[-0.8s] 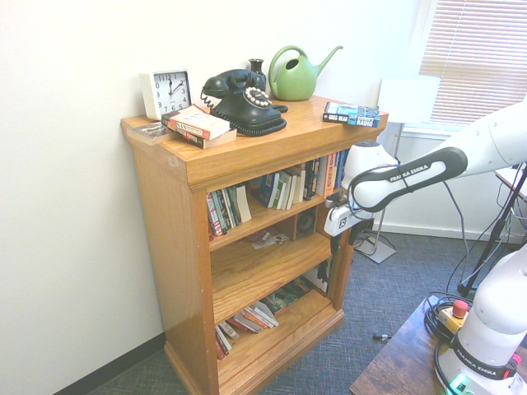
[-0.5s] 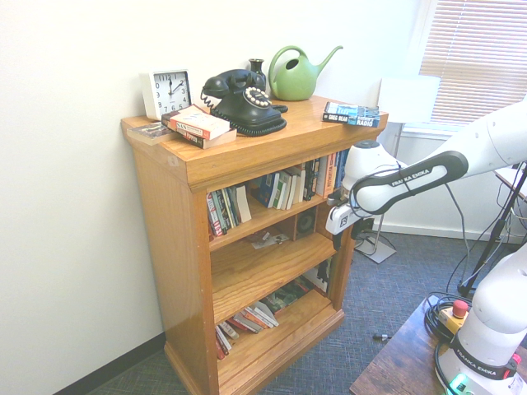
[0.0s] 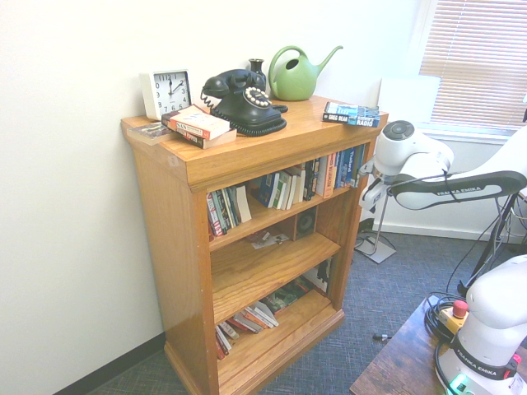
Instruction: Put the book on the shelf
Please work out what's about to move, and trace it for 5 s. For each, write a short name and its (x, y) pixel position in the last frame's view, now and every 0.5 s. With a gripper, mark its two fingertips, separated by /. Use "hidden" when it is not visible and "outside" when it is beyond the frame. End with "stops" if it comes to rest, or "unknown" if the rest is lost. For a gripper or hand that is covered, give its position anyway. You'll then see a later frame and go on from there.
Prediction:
blue Greg Bear paperback book: (352, 114) (352, 114) (352, 114) (352, 114) (352, 114) (352, 114) (352, 114) (352, 114) (353, 114) (363, 110) (363, 154)
white Franka gripper with black fingers: (364, 211)/(377, 197) (372, 170)/(381, 150) (378, 137)/(383, 112) (376, 133)/(381, 108) (372, 129)/(377, 105) (367, 130)/(371, 105) (363, 128)/(367, 103) (365, 120)/(366, 111) (366, 119)/(368, 110) (373, 118)/(376, 110) (371, 163)/(375, 156)

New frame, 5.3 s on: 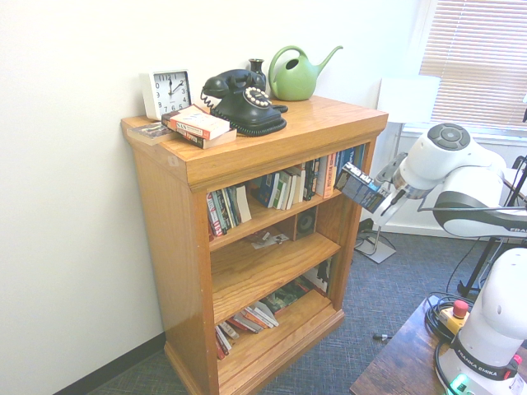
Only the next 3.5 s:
blue Greg Bear paperback book: (361, 188) (335, 192) (309, 196) (284, 198) (269, 196) (263, 194) (263, 197) (262, 201)
white Franka gripper with black fingers: (368, 197)/(373, 191) (341, 201)/(347, 195) (315, 205)/(320, 200) (290, 207)/(295, 202) (273, 203)/(279, 198) (267, 201)/(273, 196) (264, 203)/(276, 195) (261, 205)/(279, 193)

